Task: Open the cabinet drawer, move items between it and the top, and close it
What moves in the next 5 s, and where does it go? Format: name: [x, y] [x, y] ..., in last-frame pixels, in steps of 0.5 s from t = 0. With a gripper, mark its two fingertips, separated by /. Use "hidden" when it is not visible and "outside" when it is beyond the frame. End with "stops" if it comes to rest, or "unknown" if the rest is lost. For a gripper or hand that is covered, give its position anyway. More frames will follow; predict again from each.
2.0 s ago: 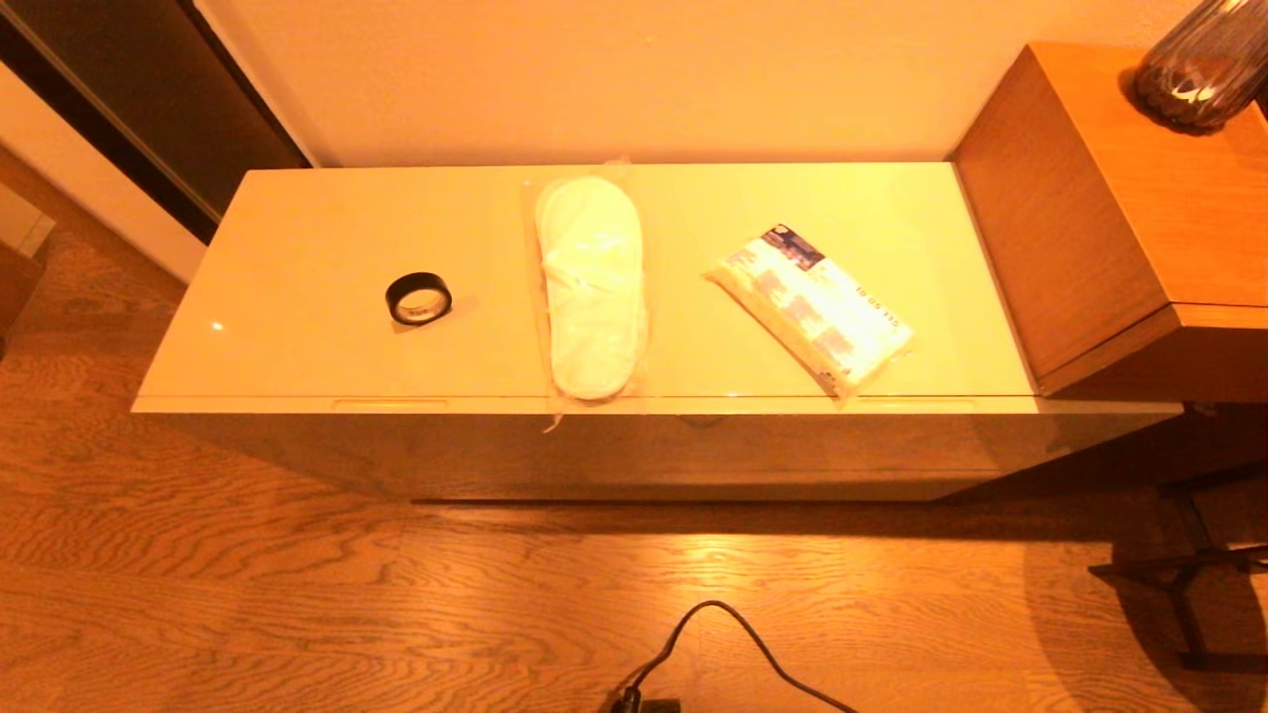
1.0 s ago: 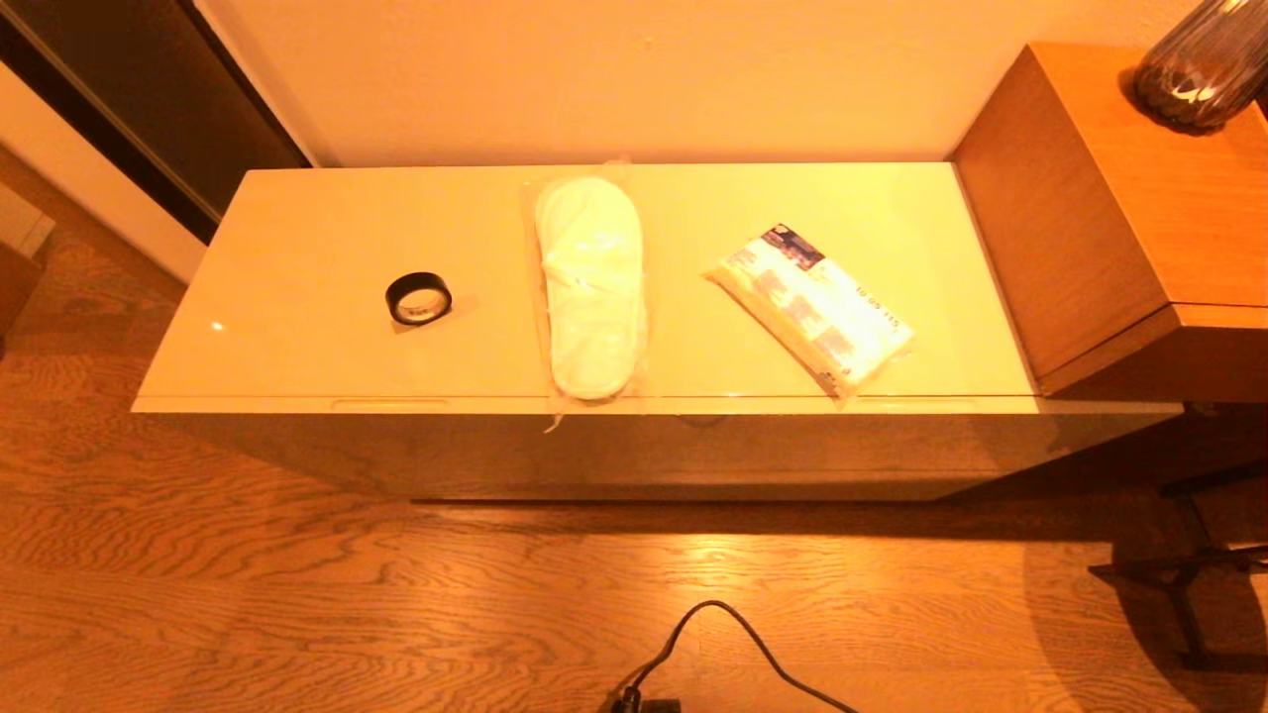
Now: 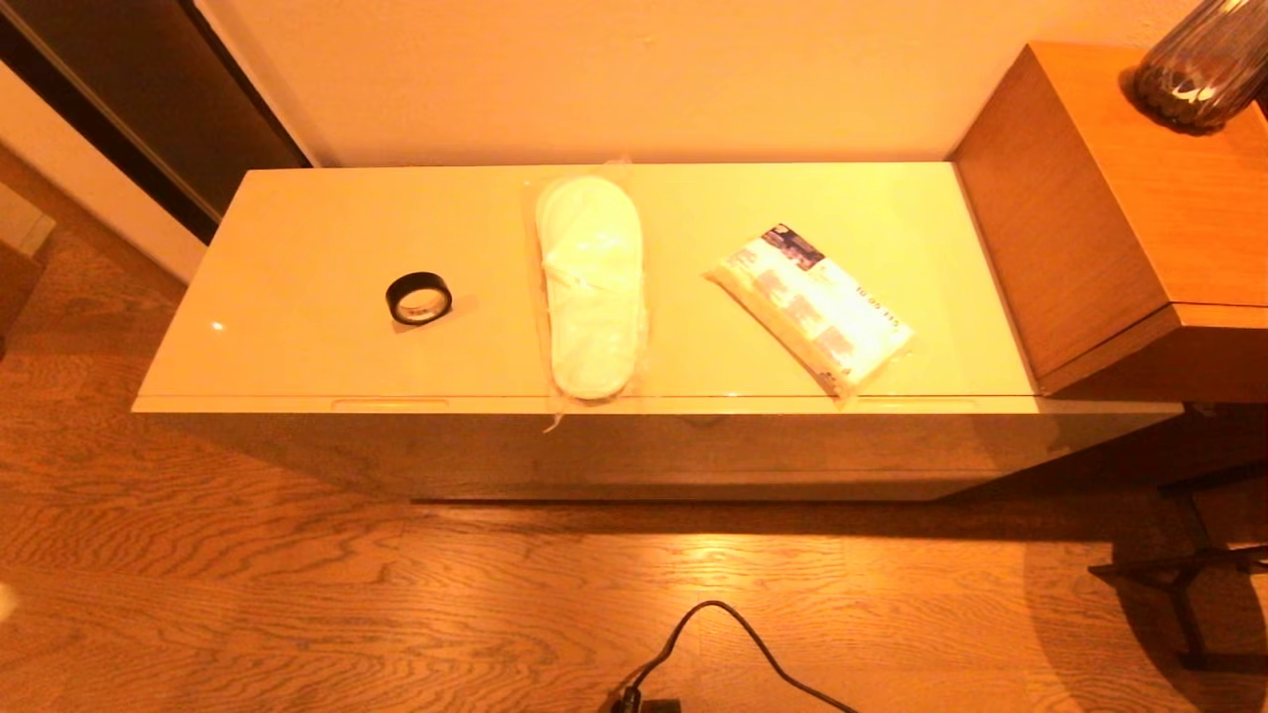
glossy white cabinet drawer: [660, 448] [660, 448] [660, 448] [660, 448] [660, 448] [660, 448] [660, 449] [660, 462] [660, 530] [658, 554] [658, 560]
wrapped white slippers: hidden hidden hidden hidden hidden hidden hidden hidden [583, 519] [581, 545] [580, 555]
left gripper: [12, 594]/[8, 608] [248, 393]/[242, 404] [340, 394]/[335, 404] [368, 399]/[364, 409] [381, 405]/[377, 415] [386, 402]/[382, 412] [393, 403]/[389, 413] [383, 435]/[379, 445] [330, 602]/[324, 613] [193, 604]/[188, 617] outside

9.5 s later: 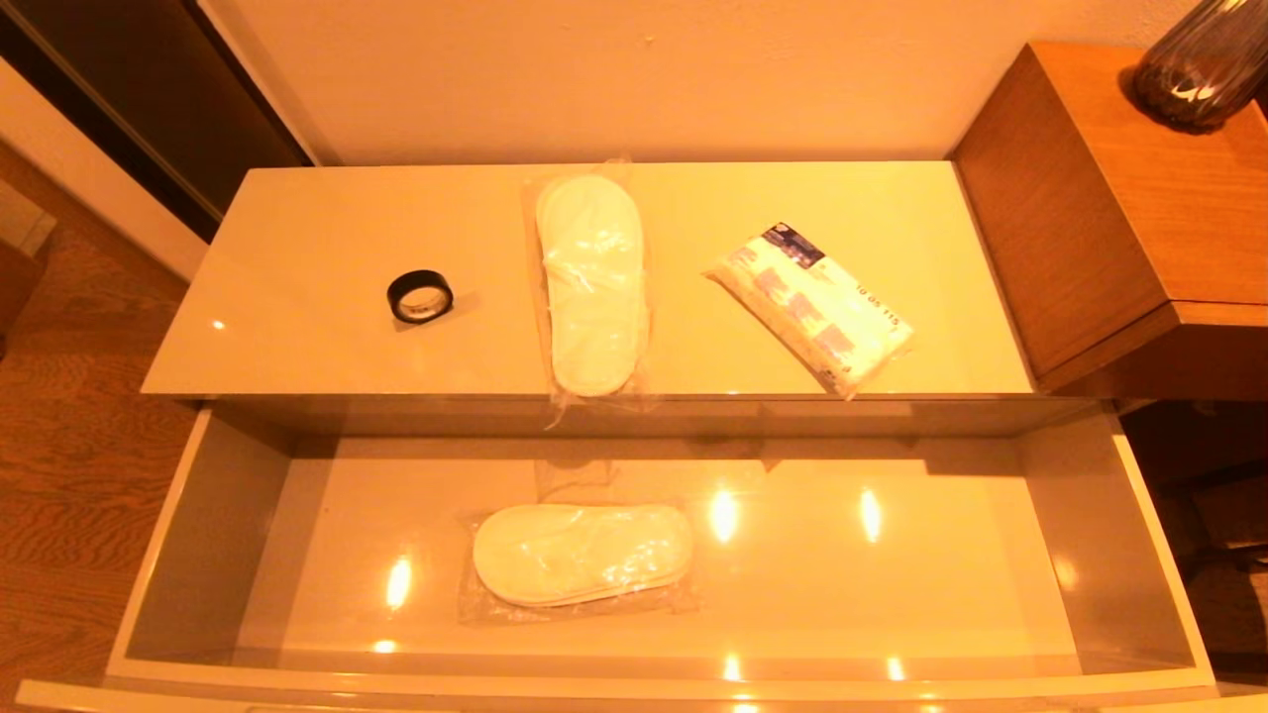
white printed packet: [812, 309] [812, 309] [812, 309] [812, 309] [812, 309] [812, 309] [816, 304] [839, 303] [913, 343] [981, 444] [953, 526]
right gripper: outside outside [1052, 344]/[1058, 328] [945, 353]/[971, 323] [839, 362]/[883, 318] [801, 355]/[856, 310] [808, 339]/[843, 313] [834, 333]/[854, 319] [913, 381]/[931, 365] [1004, 496]/[1020, 480] [986, 576]/[1002, 560]

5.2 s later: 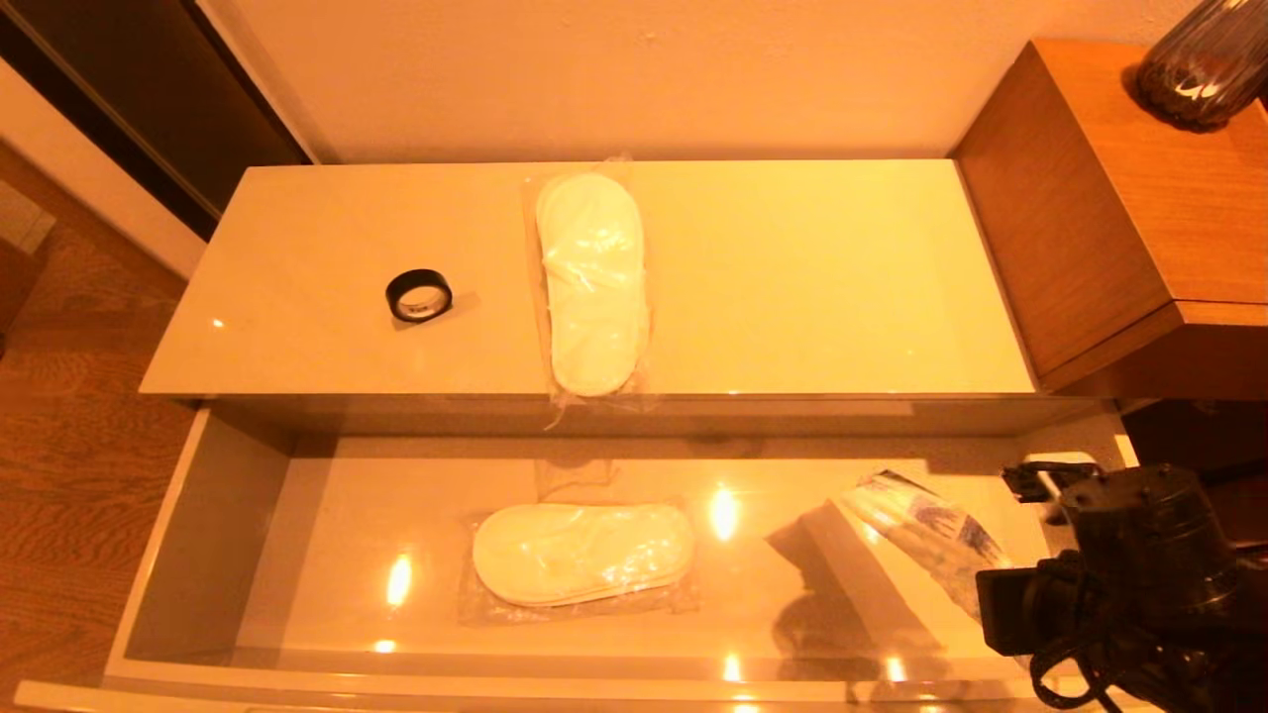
white printed packet: [927, 549] [883, 547] [869, 555] stops
right gripper: [961, 594]/[977, 578] [898, 579]/[924, 565] [899, 571]/[940, 554] [1059, 511]/[1087, 501] [1128, 466]/[1148, 455] [1169, 427]/[1183, 413] [1209, 387]/[1218, 370] [915, 281]/[872, 255] [730, 296]/[722, 268] [584, 343]/[636, 316] [569, 356]/[630, 337]

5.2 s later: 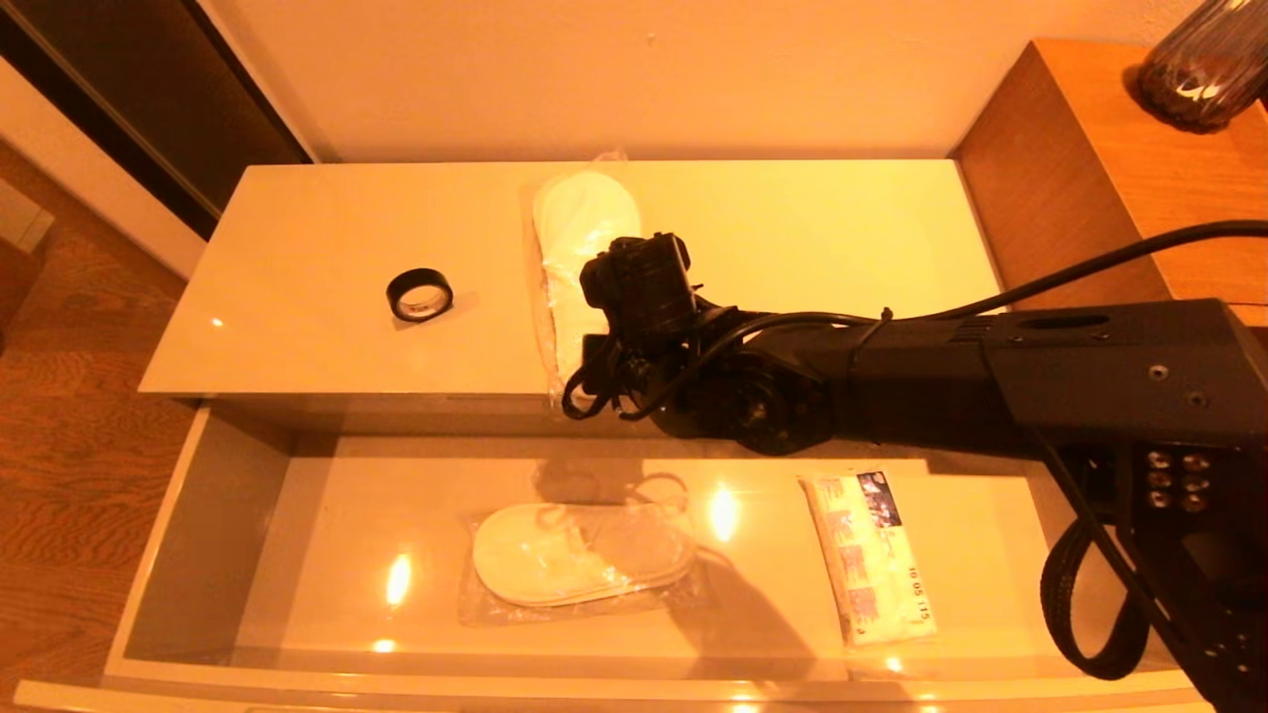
wrapped white slippers: [592, 285] [589, 281] [645, 278] [775, 322] [941, 450] [981, 524] [946, 531] [943, 535] [966, 537] [940, 560] [920, 563]
right gripper: [573, 358]/[626, 343] [593, 351]/[615, 343] [657, 349]/[677, 341] [810, 396]/[829, 384] [1018, 547]/[1036, 532] [1060, 634]/[1078, 620] [986, 642]/[1005, 632] [946, 642]/[966, 635] [940, 642]/[963, 637] [911, 646]/[980, 644] [907, 640]/[981, 635]

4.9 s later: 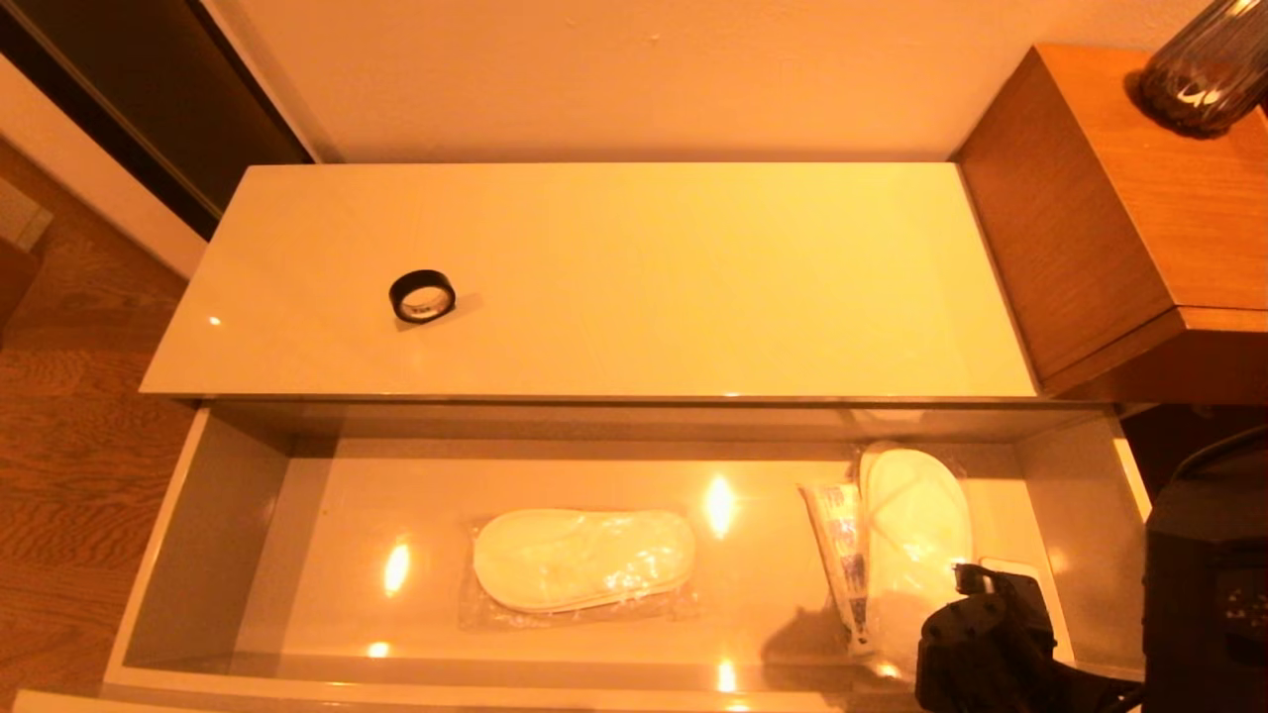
right gripper: [901, 640]/[977, 636] [924, 642]/[994, 632] [938, 621]/[997, 606] [969, 590]/[1014, 575] [1016, 555]/[1048, 545] outside outside outside outside outside outside

